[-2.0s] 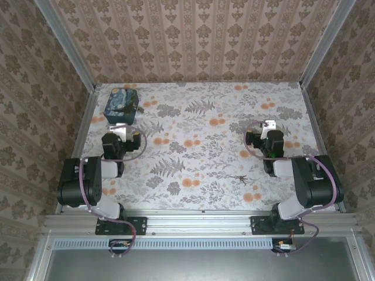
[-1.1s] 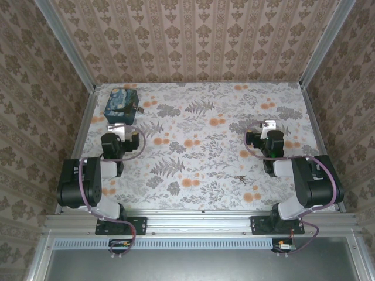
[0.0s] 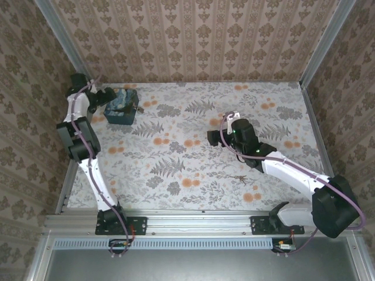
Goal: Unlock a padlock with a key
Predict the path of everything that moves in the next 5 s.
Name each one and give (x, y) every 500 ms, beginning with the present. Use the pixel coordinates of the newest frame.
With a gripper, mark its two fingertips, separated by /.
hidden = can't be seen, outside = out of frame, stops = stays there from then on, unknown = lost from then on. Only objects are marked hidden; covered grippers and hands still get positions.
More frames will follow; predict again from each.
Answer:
blue Starry Night tin box: (121, 106) (142, 108) (182, 125) (183, 124) (185, 124) (187, 124) (194, 128) (201, 131) (203, 137) (200, 143) (200, 144)
small metal padlock: (140, 109) (157, 113) (192, 136) (193, 137) (193, 138) (195, 139) (198, 143) (201, 146) (201, 154) (199, 161) (199, 162)
robot's left gripper: (100, 106)/(113, 96) (135, 98)/(149, 96) (177, 108)/(190, 114) (114, 95)/(132, 92) (146, 130)/(162, 123) (172, 117)/(186, 113) (189, 124)/(203, 124) (192, 124)/(205, 122) (185, 135)/(199, 134) (183, 144)/(197, 142) (166, 140)/(183, 138)
robot's right gripper: (212, 129)/(232, 124) (212, 135)/(233, 130) (213, 137)/(234, 132) (217, 136)/(238, 131) (205, 125)/(224, 121) (208, 122)/(228, 120) (223, 121)/(241, 122) (213, 121)/(228, 122) (207, 134)/(222, 135) (204, 138)/(219, 139) (226, 134)/(239, 137)

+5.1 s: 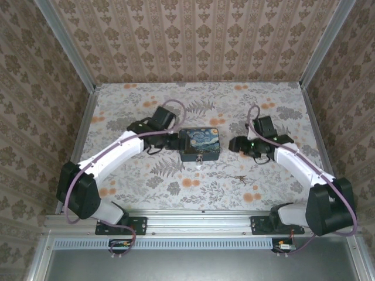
small keys on a ring: (241, 179) (241, 179) (241, 179) (241, 179) (241, 179) (242, 179) (242, 180) (244, 182) (245, 184) stops
robot's left gripper: (170, 143)/(187, 143) (186, 167)/(203, 169) (185, 164)/(202, 163) (184, 165)/(201, 164) (184, 165)/(200, 164) (183, 166)/(198, 166) (182, 167)/(197, 166) (182, 166)/(197, 166) (197, 172)/(207, 177) (230, 175)/(232, 180) (240, 182)/(241, 186)
robot's right gripper: (231, 145)/(242, 148) (236, 169)/(246, 172) (232, 171)/(240, 173) (232, 173)/(238, 174) (234, 168)/(242, 168) (229, 170)/(238, 170) (230, 176)/(238, 176) (231, 181)/(241, 181) (240, 176)/(249, 178) (255, 159)/(262, 164) (268, 154)/(273, 160)

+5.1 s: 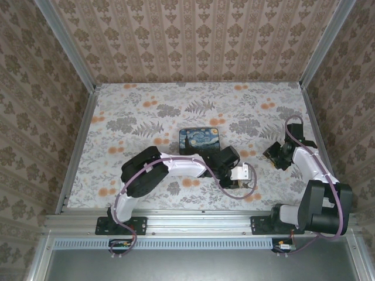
small keys on a ring: (246, 185) (246, 185) (246, 185) (242, 181) (232, 173) (225, 167) (217, 165) (214, 167) (215, 167) stops
robot's left gripper: (240, 182)/(241, 186) (237, 184)/(237, 190) (238, 183)/(238, 187) (237, 183)/(237, 183) (225, 169)/(225, 170) (221, 162)/(221, 163) (212, 163)/(214, 167) (209, 169)/(211, 173) (210, 170)/(210, 171) (210, 170)/(211, 170) (213, 167)/(213, 167)
robot's right gripper: (267, 155)/(272, 160) (265, 155)/(271, 161) (264, 155)/(269, 160) (260, 155)/(265, 160) (250, 160)/(256, 164) (231, 156)/(236, 160) (230, 158)/(235, 161) (231, 159)/(235, 162) (232, 159)/(237, 162) (230, 164)/(234, 168) (223, 160)/(226, 162)

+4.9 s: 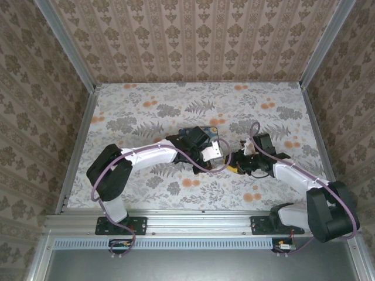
small keys on a ring: (216, 165) (217, 165) (219, 164) (212, 160) (207, 155) (212, 154) (214, 152) (214, 151) (215, 152) (216, 154) (217, 156)
robot's left gripper: (212, 168)/(213, 168) (215, 164)/(215, 165) (215, 165)/(215, 165) (214, 164)/(214, 164) (204, 152)/(209, 154) (210, 149)/(213, 146) (211, 149)/(214, 145) (211, 150)/(214, 147) (213, 149)/(214, 148) (209, 148)/(209, 148) (213, 154)/(213, 154)
robot's right gripper: (223, 162)/(227, 165) (219, 159)/(221, 161) (217, 161)/(219, 163) (217, 161)/(218, 161) (218, 158)/(219, 159) (218, 151)/(218, 152) (218, 148)/(218, 149) (218, 147)/(218, 148) (217, 146)/(218, 147) (224, 146)/(229, 152) (216, 142)/(219, 144)

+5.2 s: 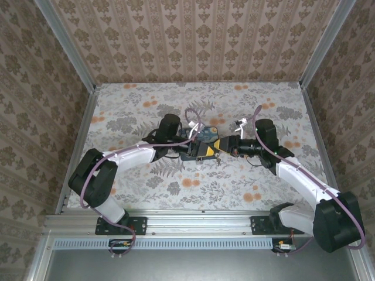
small keys on a ring: (217, 156) (214, 152) (214, 151) (213, 150) (213, 153) (223, 152) (228, 154) (232, 156) (231, 157) (225, 155) (220, 152)
robot's left gripper: (213, 153)/(214, 153) (212, 148)/(212, 148) (212, 146)/(212, 146) (212, 146)/(212, 146) (203, 142)/(204, 140) (196, 159)/(203, 159) (191, 167)/(203, 168) (194, 165)/(205, 165) (195, 158)/(204, 157) (208, 145)/(214, 142) (216, 149)/(220, 146)
robot's right gripper: (215, 143)/(217, 144) (215, 147)/(217, 148) (215, 145)/(216, 146) (215, 146)/(215, 146) (216, 148)/(216, 148) (225, 148)/(225, 148) (232, 153)/(232, 153) (234, 152)/(235, 153) (233, 153)/(233, 154) (227, 153)/(227, 153) (222, 150)/(222, 150)

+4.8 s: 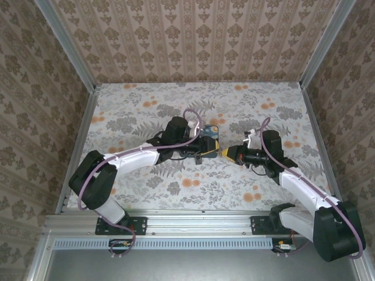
robot's right gripper: (223, 151)/(223, 152) (221, 148)/(221, 148) (220, 147)/(220, 147) (220, 145)/(220, 145) (220, 145)/(223, 148) (223, 140)/(226, 143) (221, 139)/(223, 142) (219, 141)/(221, 143) (219, 142)/(220, 143) stops

